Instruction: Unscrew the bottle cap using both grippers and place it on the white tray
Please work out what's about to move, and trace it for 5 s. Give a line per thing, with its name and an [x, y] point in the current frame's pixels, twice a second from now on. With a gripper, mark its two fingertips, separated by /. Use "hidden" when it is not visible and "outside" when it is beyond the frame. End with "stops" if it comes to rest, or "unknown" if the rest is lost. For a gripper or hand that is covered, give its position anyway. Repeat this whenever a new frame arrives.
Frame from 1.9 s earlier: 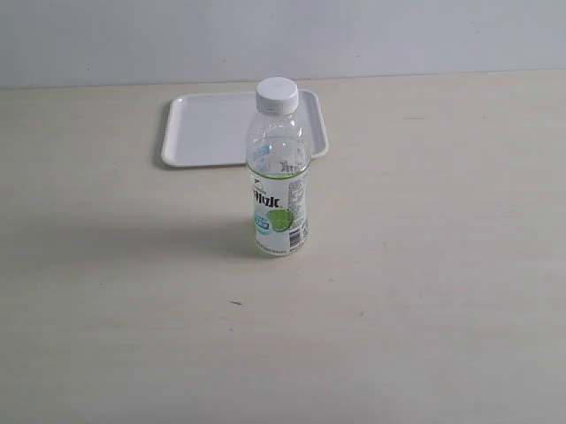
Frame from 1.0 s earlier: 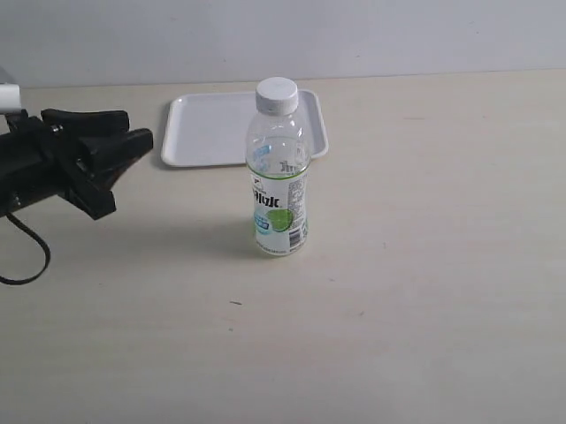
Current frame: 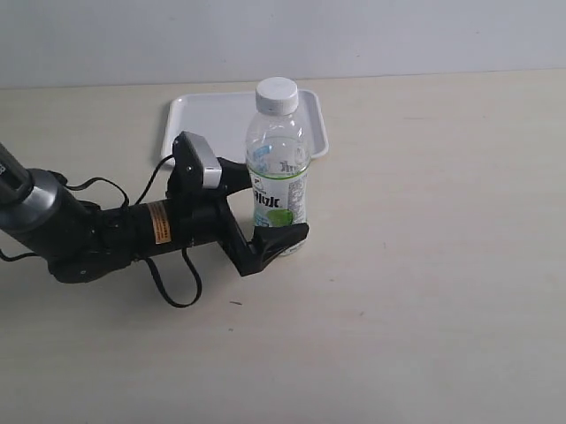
white bottle cap: [277, 95] [277, 95] [278, 95] [293, 98] [297, 98] stops
robot's left gripper: [271, 176]/[307, 229] [288, 184]/[323, 240] [292, 184]/[315, 217] [295, 188]/[315, 224] [288, 184]/[307, 221] stops
robot's right gripper: outside outside outside outside outside outside [435, 41]/[435, 41] [273, 86]/[327, 68] [271, 106]/[322, 89] [273, 105]/[321, 91] [274, 90]/[324, 78]

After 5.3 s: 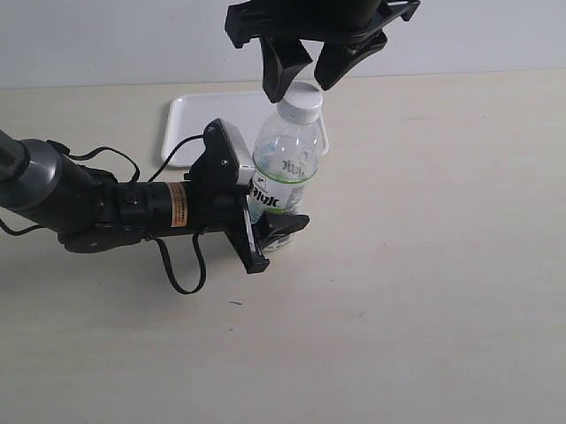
robot's right gripper: [271, 91]/[321, 79] [270, 96]/[320, 84] [273, 95]/[321, 84] [274, 95]/[320, 84] [275, 95]/[320, 84] [273, 107]/[318, 95] [277, 100]/[317, 89] [281, 106]/[311, 83] [294, 116]/[289, 77] [305, 114]/[278, 78] [306, 113]/[271, 81]

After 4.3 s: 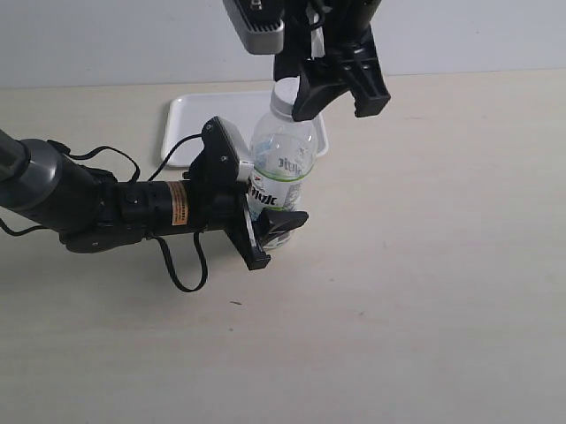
white bottle cap: [293, 96] [294, 95] [295, 95] [295, 94] [296, 94] [295, 93] [295, 93] [292, 93] [290, 92] [288, 90] [283, 36]
robot's right gripper: [300, 116]/[283, 77] [308, 113]/[273, 80] [306, 113]/[271, 81] [286, 135]/[258, 68] [264, 107]/[306, 61] [273, 104]/[330, 79] [264, 102]/[312, 85] [271, 101]/[308, 87] [296, 116]/[285, 77] [306, 104]/[269, 74] [304, 61]/[267, 19]

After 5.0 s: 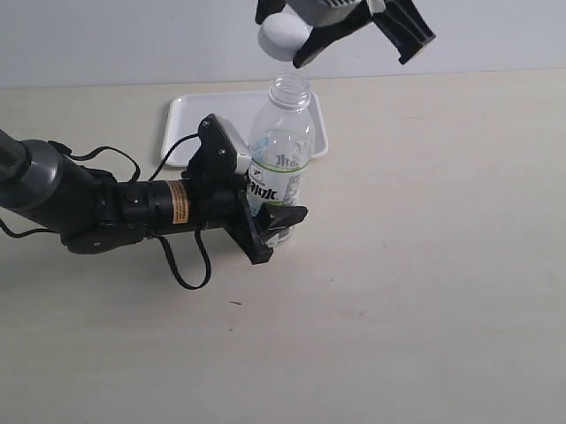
clear plastic bottle with lime label: [279, 164] [267, 162] [254, 159] [252, 160] [253, 162] [252, 162] [250, 161] stops
white bottle cap: [283, 36] [308, 41] [332, 47] [327, 84] [310, 97] [294, 102] [295, 103] [296, 111] [300, 126] stops
robot's left gripper: [284, 181]/[306, 215] [276, 180]/[302, 208] [260, 176]/[286, 203] [263, 178]/[288, 206] [264, 177]/[288, 207] [261, 173]/[291, 212] [242, 172]/[278, 217] [239, 181]/[268, 233] [226, 179]/[258, 229] [223, 180]/[255, 229] [221, 189]/[246, 228]
robot's right gripper: [304, 61]/[267, 19] [360, 26]/outside [336, 43]/[354, 17] [319, 99]/[336, 78] [304, 102]/[324, 85] [286, 108]/[306, 92] [286, 107]/[307, 91] [287, 119]/[306, 104] [288, 141]/[307, 126] [283, 140]/[311, 118] [278, 92]/[311, 69]

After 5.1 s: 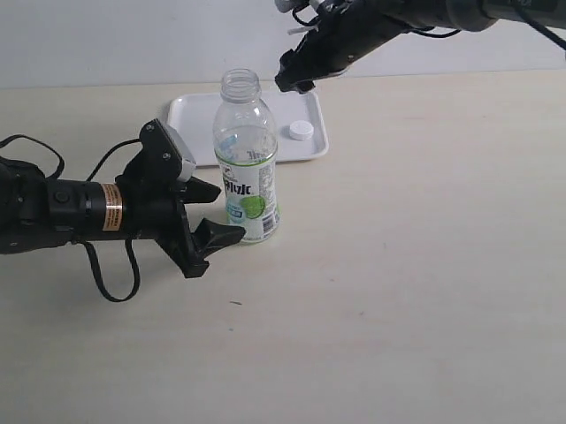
robot's left gripper: [219, 195]/[243, 234] [219, 212]/[223, 217] [205, 198]/[206, 199] [178, 171]/[179, 171] [167, 165]/[168, 165] [161, 164]/[161, 165] [161, 164]/[161, 165] [157, 160]/[157, 161] outside outside outside
robot's right gripper: [280, 87]/[313, 64] [334, 75]/[335, 75] [347, 33]/[347, 33] [388, 41]/[388, 41] [506, 123]/[507, 123] outside stops

